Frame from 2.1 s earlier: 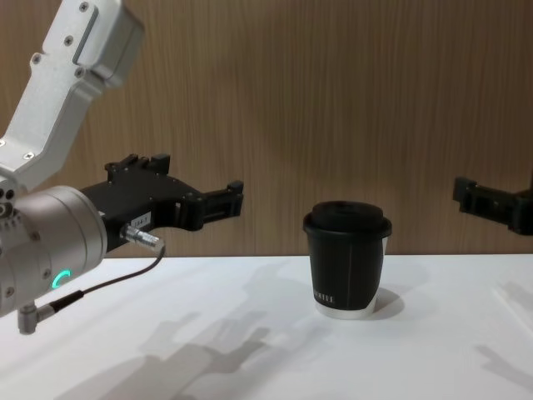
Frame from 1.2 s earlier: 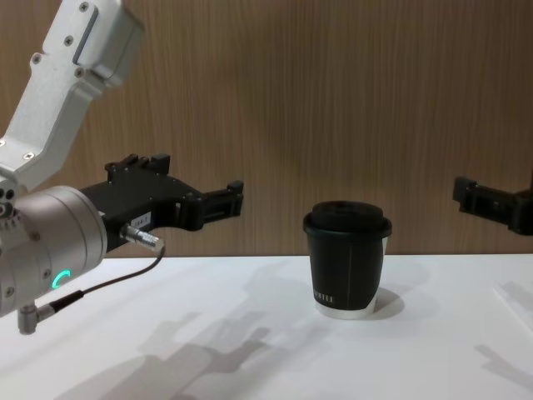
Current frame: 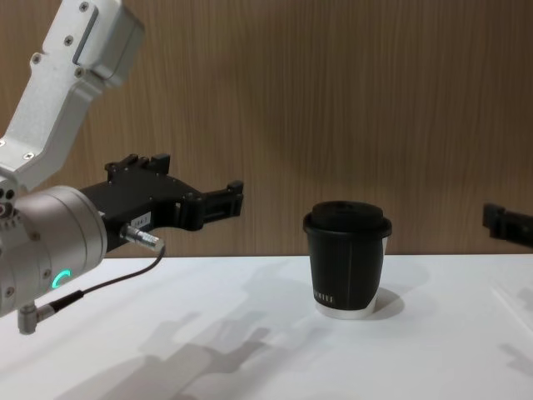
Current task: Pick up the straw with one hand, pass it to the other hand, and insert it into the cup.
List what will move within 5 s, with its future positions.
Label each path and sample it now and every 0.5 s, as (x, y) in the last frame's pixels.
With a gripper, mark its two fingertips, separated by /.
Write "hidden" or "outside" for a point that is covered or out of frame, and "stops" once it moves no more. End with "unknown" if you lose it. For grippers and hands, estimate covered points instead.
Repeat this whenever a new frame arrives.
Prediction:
white straw: (518, 313) (518, 313) (518, 313) (518, 313) (518, 313) (518, 313) (518, 313) (516, 314) (506, 320) (496, 326) (507, 279)
right gripper: (488, 215)/(531, 200) (504, 253)/(531, 237) (517, 288)/(531, 272) (518, 312)/(531, 295) (519, 333)/(531, 316) (522, 357)/(531, 338) (526, 371)/(531, 352) (530, 370)/(531, 352) outside outside outside

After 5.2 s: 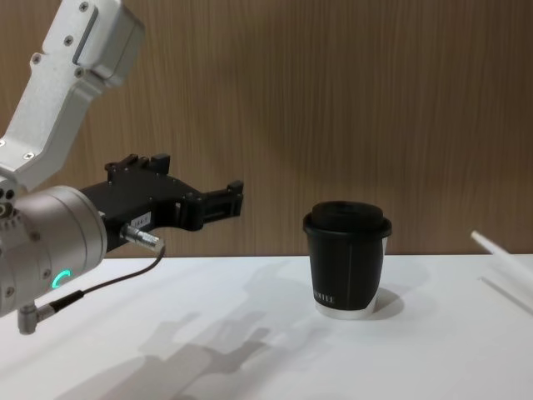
white straw: (512, 261) (511, 170) (504, 82) (504, 23) (519, 7) hidden hidden hidden hidden hidden hidden
left gripper: (165, 162)/(238, 188) (165, 162)/(238, 188) (165, 162)/(238, 188) (165, 162)/(238, 188) (165, 162)/(238, 188) (165, 162)/(238, 188) (166, 160)/(239, 187) (169, 153)/(241, 181) (172, 147)/(243, 174) (184, 110)/(250, 136) (204, 56)/(263, 68)

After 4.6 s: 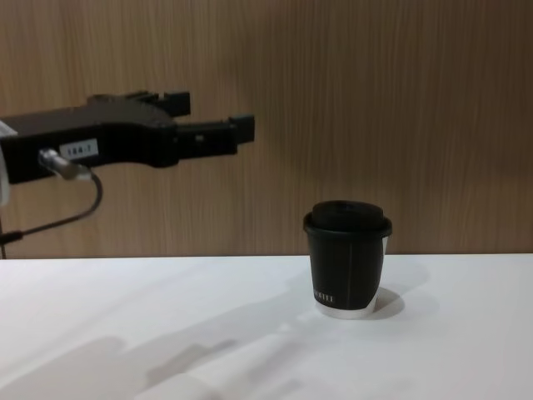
left gripper: (187, 103)/(251, 128) (208, 44)/(266, 53) outside outside outside outside outside outside outside outside outside

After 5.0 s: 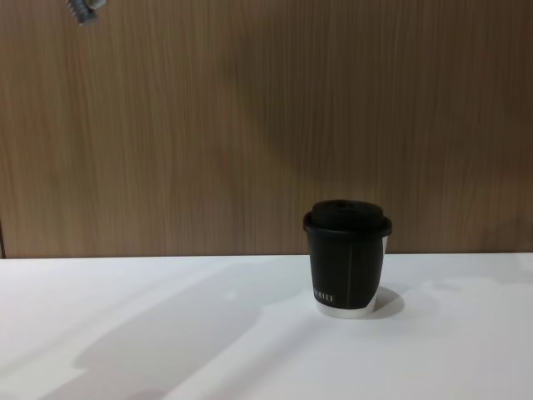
white straw: hidden hidden hidden hidden hidden hidden hidden hidden hidden (426, 3) (360, 17)

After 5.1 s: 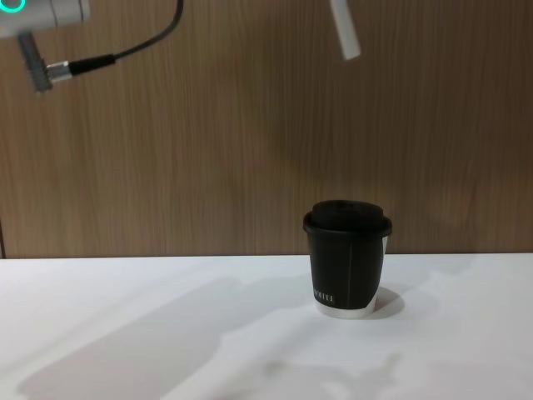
white straw: (343, 21) (274, 43) (252, 81) (286, 76) (312, 67) (339, 65) (354, 72) (358, 80) (358, 89) (355, 97) (355, 102)
left gripper: outside (268, 2)/(274, 3) (254, 80)/(261, 82) (287, 74)/(293, 77) (314, 60)/(320, 63) (342, 57)/(347, 59) (356, 68)/(362, 70) (360, 81)/(366, 83) (360, 93)/(366, 95) (357, 105)/(363, 107) (356, 115)/(362, 117)

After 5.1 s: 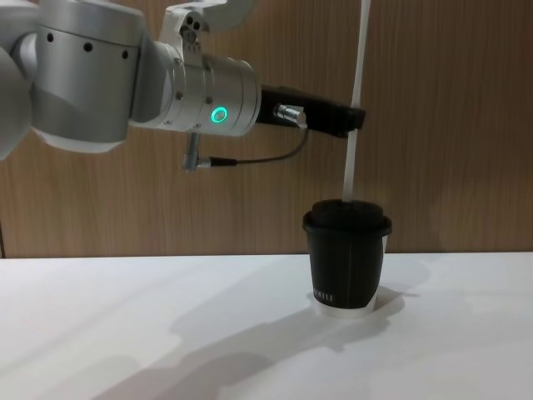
white straw: (356, 103) (353, 109) (349, 114) (345, 187) (341, 195) stops
left gripper: (356, 117)/(362, 119) (353, 125)/(359, 127) (349, 132)/(355, 134) (336, 132)/(370, 143) (323, 127)/(381, 147) (323, 112)/(382, 133) (322, 96)/(383, 119) (317, 82)/(379, 107) (308, 71)/(371, 96) (300, 53)/(366, 78) (297, 45)/(364, 70)

